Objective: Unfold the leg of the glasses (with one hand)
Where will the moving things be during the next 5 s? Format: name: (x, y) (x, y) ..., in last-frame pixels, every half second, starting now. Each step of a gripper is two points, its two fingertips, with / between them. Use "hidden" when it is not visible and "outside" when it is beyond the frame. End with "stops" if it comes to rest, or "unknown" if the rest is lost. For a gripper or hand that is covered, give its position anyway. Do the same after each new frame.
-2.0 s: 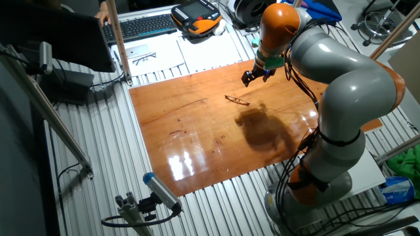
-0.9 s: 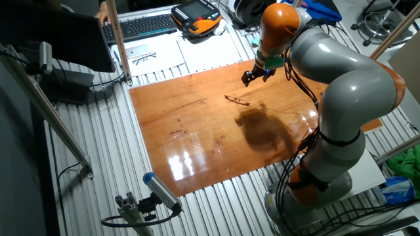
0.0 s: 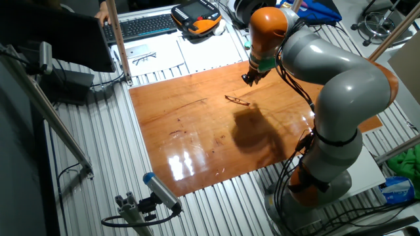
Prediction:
gripper: (250, 85)/(256, 83) (249, 84)/(250, 84) (244, 87)/(244, 87) (241, 88)/(241, 88) (240, 90)/(240, 90) (239, 92)/(239, 92) stops

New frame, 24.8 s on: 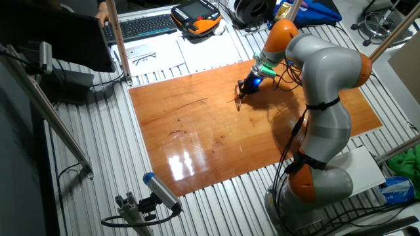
gripper: (239, 98)/(239, 98) (237, 97)/(237, 98) (235, 97)/(236, 97) (234, 97)/(235, 97) (234, 97)/(234, 97) (233, 97)/(234, 97) (233, 97)/(234, 97) (232, 96)/(236, 98) (231, 93)/(239, 99) (232, 94)/(238, 98) (234, 96)/(235, 97)

